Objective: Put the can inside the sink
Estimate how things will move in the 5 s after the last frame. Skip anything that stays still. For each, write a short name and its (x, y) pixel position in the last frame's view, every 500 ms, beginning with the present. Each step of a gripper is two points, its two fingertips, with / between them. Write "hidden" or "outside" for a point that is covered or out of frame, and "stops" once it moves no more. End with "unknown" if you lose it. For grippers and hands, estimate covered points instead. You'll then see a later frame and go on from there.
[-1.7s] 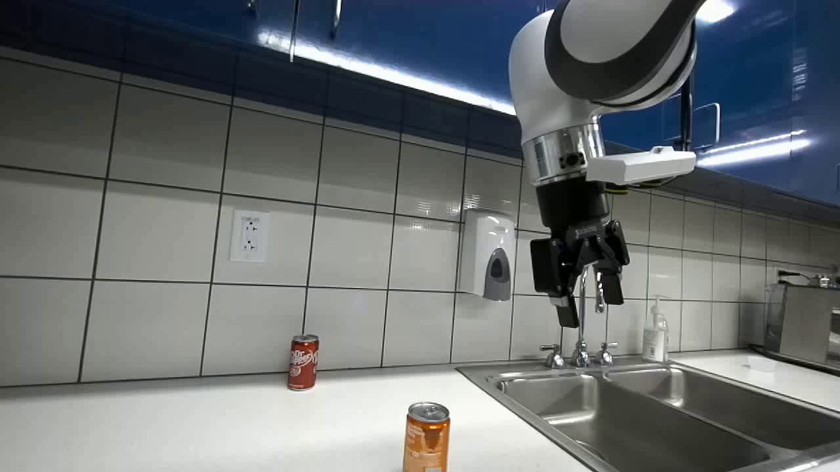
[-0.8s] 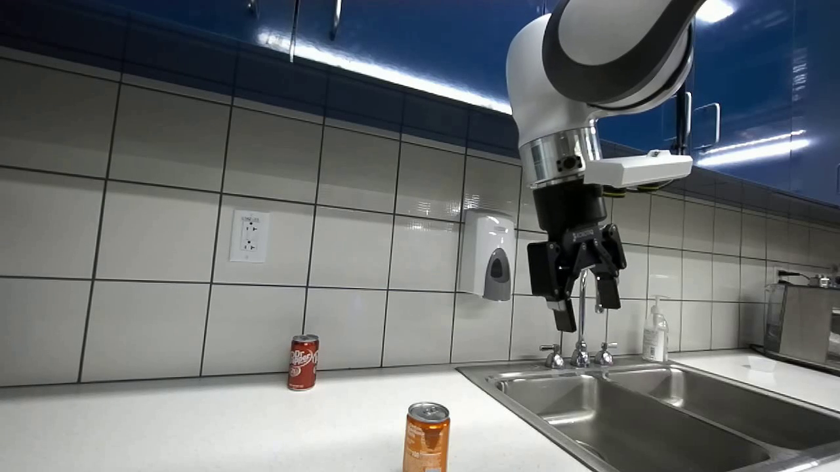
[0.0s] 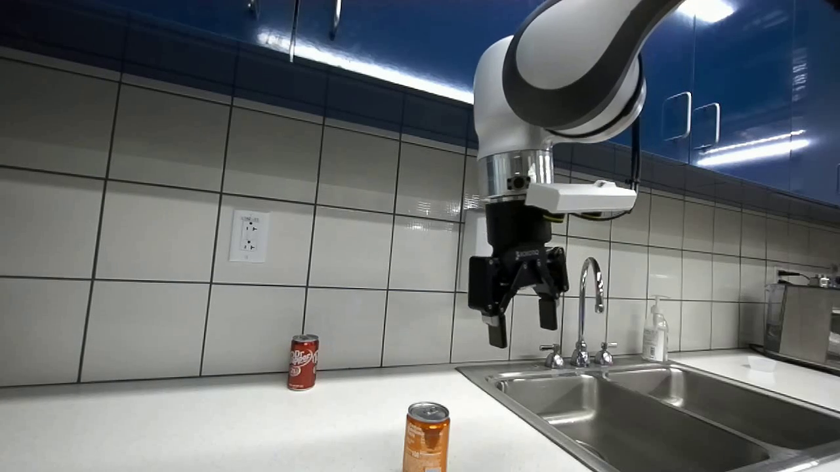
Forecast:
orange soda can: (425, 450) (425, 450) (425, 450) (425, 450) (425, 450) (425, 450) (425, 450) (419, 435) (435, 416) (478, 404) (536, 395)
gripper: (544, 327)/(501, 344) (487, 357)/(433, 374) (471, 390)/(415, 408) (465, 412)/(409, 429) (454, 429)/(398, 447) (448, 439)/(398, 456) (444, 444)/(406, 457) (435, 431)/(397, 443) (448, 402)/(411, 412) (495, 398)/(460, 406) (552, 392)/(518, 397)

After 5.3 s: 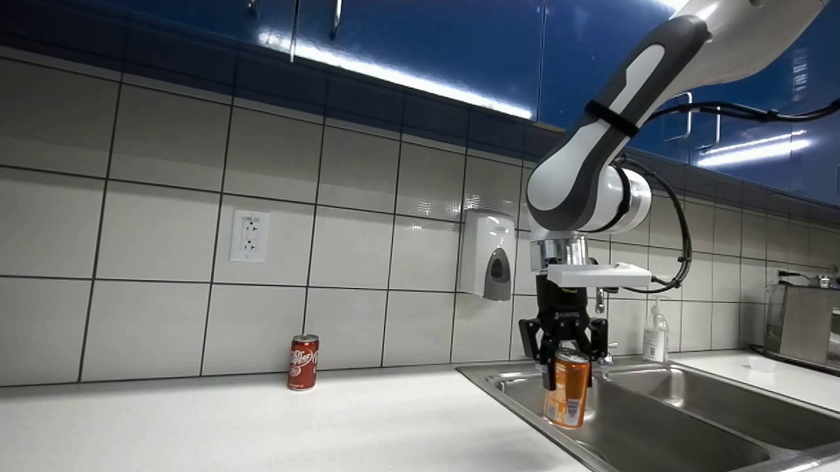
orange soda can: (567, 389) (613, 379) (633, 379) (634, 410) (637, 448) (636, 471) stops
gripper: (583, 385)/(550, 388) (628, 375)/(599, 377) (647, 376)/(621, 377) (646, 403)/(622, 407) (649, 444)/(625, 450) outside outside outside (645, 471)/outside (634, 444)/(603, 453) (627, 410)/(598, 420)

